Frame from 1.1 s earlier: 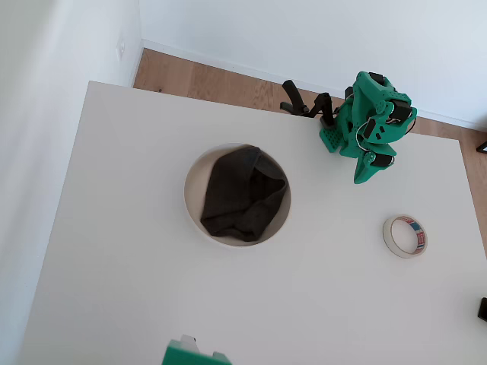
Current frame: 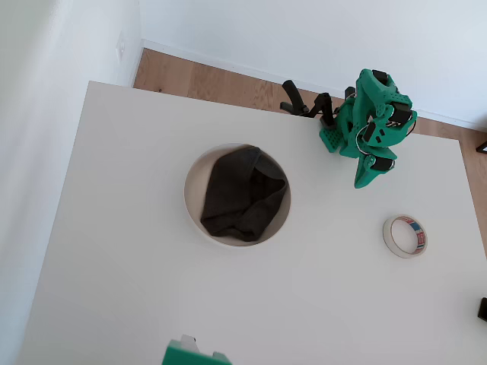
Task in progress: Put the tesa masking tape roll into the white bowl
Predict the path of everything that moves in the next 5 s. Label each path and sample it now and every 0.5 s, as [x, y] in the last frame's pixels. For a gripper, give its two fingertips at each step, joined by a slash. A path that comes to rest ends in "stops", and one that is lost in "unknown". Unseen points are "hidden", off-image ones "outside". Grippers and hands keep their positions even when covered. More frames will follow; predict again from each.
masking tape roll: [405, 236] [405, 236] [405, 236] [405, 236] [405, 236] [405, 236] [405, 236] [406, 230] [405, 227] [412, 217] [419, 206]
gripper: [356, 188]/[356, 188] [380, 210]/[380, 210] [404, 211]/[405, 212] [396, 215]/[401, 224] [392, 217]/[397, 226] [393, 215]/[398, 224] [395, 212]/[399, 220] [394, 209]/[396, 212] [394, 209]/[396, 212] [408, 205]/[410, 207] [402, 194]/[404, 195]

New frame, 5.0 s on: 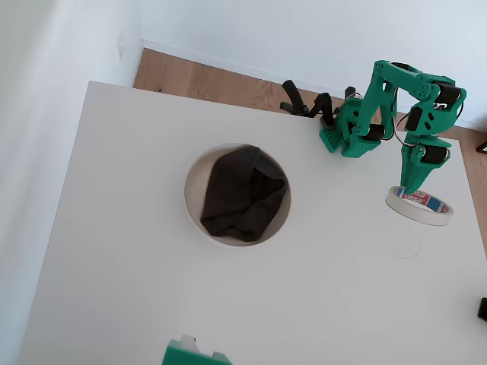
masking tape roll: [419, 206] [353, 202] [286, 198] [219, 194] [219, 197] stops
gripper: [402, 194]/[404, 195] [320, 190]/[319, 190] [254, 175]/[253, 175] [242, 180]/[238, 180] [245, 183]/[243, 183] [276, 188]/[276, 188] [371, 196]/[371, 196] [389, 178]/[389, 178] [372, 179]/[372, 179] [367, 180]/[367, 180] [358, 184]/[358, 184]

